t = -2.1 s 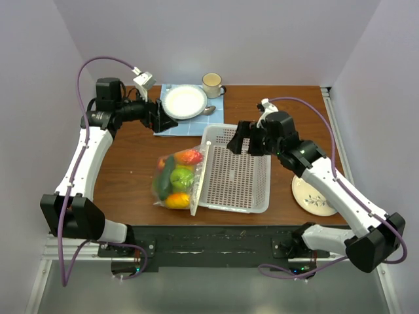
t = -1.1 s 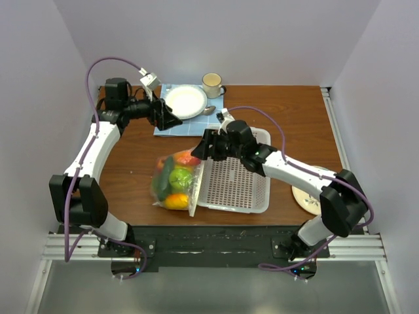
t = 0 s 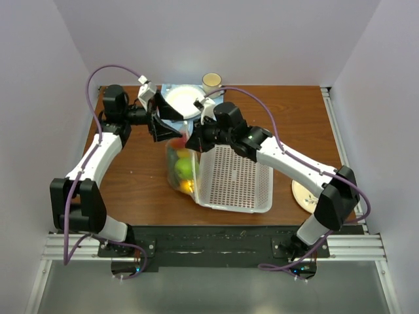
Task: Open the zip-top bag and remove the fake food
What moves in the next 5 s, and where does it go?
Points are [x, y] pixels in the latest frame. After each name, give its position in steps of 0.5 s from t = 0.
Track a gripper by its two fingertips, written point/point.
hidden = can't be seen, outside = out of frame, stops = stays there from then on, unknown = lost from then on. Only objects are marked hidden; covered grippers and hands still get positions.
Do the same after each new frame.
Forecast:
clear zip-top bag of fake food: [183, 164] [181, 169] [178, 172] [180, 170] [176, 164] [170, 158] [173, 164] [175, 166] [171, 164] [167, 162] [162, 163]
robot's left gripper: [183, 118]/[182, 134] [162, 118]/[164, 132] [172, 124]/[173, 139] [174, 133]/[174, 138] [171, 135]/[171, 135] [160, 132]/[160, 132] [167, 137]/[167, 137] [168, 137]/[168, 137] [164, 135]/[164, 135] [159, 134]/[159, 134] [148, 129]/[148, 129]
robot's right gripper: [186, 146]/[187, 145] [183, 150]/[183, 150] [178, 154]/[178, 154] [175, 150]/[176, 150] [177, 149]/[177, 148] [172, 145]/[186, 132] [165, 131]/[176, 119] [165, 129]/[171, 123] [166, 126]/[167, 125] [163, 132]/[164, 131] [153, 124]/[153, 123]

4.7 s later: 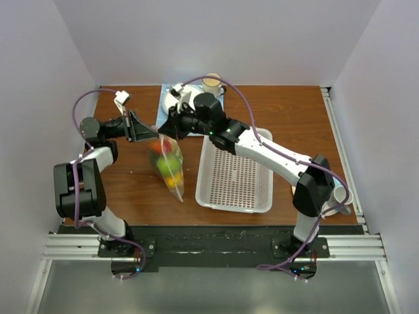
clear zip-top bag of fake food: [167, 163] [158, 163] [151, 164] [152, 166] [158, 167] [164, 163] [166, 162] [166, 164] [166, 163] [168, 161] [160, 159]
robot's left gripper: [159, 134]/[159, 134] [145, 130]/[145, 130] [145, 132]/[145, 135] [150, 126]/[151, 131] [151, 127]/[152, 132] [150, 133]/[152, 141] [155, 128]/[156, 138] [164, 130]/[165, 144] [158, 132]/[159, 139] [161, 135]/[162, 140] [152, 132]/[152, 132]
robot's right gripper: [159, 130]/[160, 129] [153, 126]/[154, 125] [152, 132]/[153, 131] [151, 134]/[151, 134] [152, 132]/[153, 132] [164, 125]/[165, 124] [158, 130]/[158, 129] [156, 129]/[157, 128] [159, 126]/[160, 125] stops

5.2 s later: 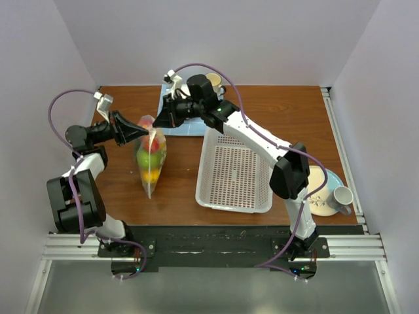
clear zip-top bag of fake food: [150, 155] [156, 166] [158, 166] [166, 162] [177, 147] [171, 155] [151, 184] [150, 184] [152, 183] [175, 164] [174, 164]
robot's left gripper: [148, 131]/[148, 131] [144, 127]/[148, 139] [152, 116]/[154, 127] [166, 124]/[165, 128] [157, 142]/[157, 144] [125, 127]/[127, 130] [152, 139]/[152, 143] [152, 141]/[153, 144] [145, 135]/[147, 139] [136, 131]/[139, 135] [141, 133]/[148, 150]
robot's right gripper: [153, 126]/[154, 125] [143, 136]/[144, 135] [150, 135]/[150, 134] [159, 131]/[160, 130] [165, 107]/[166, 107] [152, 135]/[152, 134] [175, 154]/[188, 138] [163, 185]/[172, 169] [166, 174]/[166, 174] [173, 154]/[173, 154] [172, 156]/[172, 156]

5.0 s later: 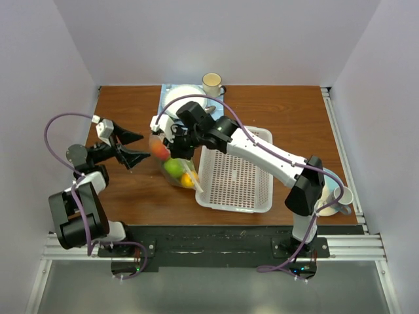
clear zip-top bag of fake food: [174, 164] [172, 168] [175, 165] [177, 165] [171, 162] [160, 156] [163, 161] stops
robot's left gripper: [143, 136]/[149, 153] [148, 134]/[154, 153] [151, 128]/[158, 152] [157, 127]/[160, 142] [161, 133]/[162, 139] [156, 136]/[156, 136] [155, 141]/[155, 141] stops
robot's right gripper: [172, 156]/[172, 156] [173, 155]/[173, 155] [175, 153]/[175, 153] [172, 156]/[172, 156] [172, 154]/[172, 154] [177, 138]/[177, 138] [169, 133]/[171, 118] [154, 134]/[154, 125] [150, 134]/[149, 128] [148, 139]/[148, 133] [147, 138]/[147, 137]

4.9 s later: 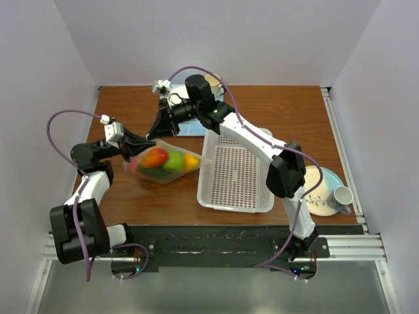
clear zip-top bag of fake food: [163, 162] [163, 163] [159, 159] [154, 156] [163, 161] [166, 162] [166, 164] [166, 165] [162, 157] [151, 139] [151, 163]
robot's left gripper: [155, 142]/[155, 142] [156, 145]/[156, 145] [152, 140]/[152, 140] [138, 128]/[138, 128] [157, 138]/[157, 138] [157, 138]/[157, 138] [159, 140]/[159, 140] [161, 141]/[161, 141] [140, 126]/[143, 135] [105, 141]/[108, 139] [99, 144]/[103, 142]
robot's right gripper: [147, 138]/[147, 137] [153, 144]/[153, 143] [173, 158]/[173, 157] [191, 169]/[191, 168] [181, 154]/[189, 134] [176, 161]/[185, 143] [175, 165]/[182, 149] [159, 167]/[166, 151] [173, 153]/[173, 153] [139, 131]/[139, 131] [157, 156]/[163, 152]

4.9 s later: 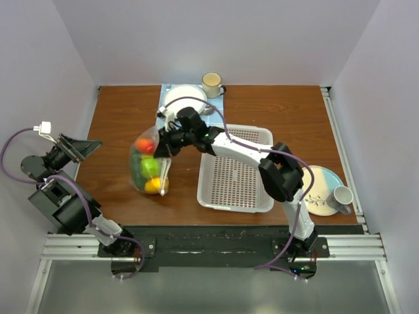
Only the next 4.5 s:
clear zip-top bag of fake food: [150, 163] [158, 165] [171, 166] [172, 166] [172, 166] [172, 166] [173, 166] [171, 167] [152, 164] [141, 164]
robot's left gripper: [97, 143]/[100, 141] [127, 147]/[130, 148] [123, 146]/[125, 145] [119, 15]/[137, 23] [126, 156]/[141, 151] [138, 147]/[155, 149] [139, 154]/[155, 156] [154, 164]/[154, 164] [134, 152]/[134, 152] [123, 159]/[123, 159]
robot's right gripper: [154, 156]/[155, 155] [166, 148]/[183, 135] [169, 150]/[185, 134] [161, 143]/[177, 127] [177, 143]/[195, 129] [180, 150]/[198, 136] [183, 149]/[201, 136] [185, 150]/[202, 138] [186, 147]/[188, 146] [170, 176]/[186, 161]

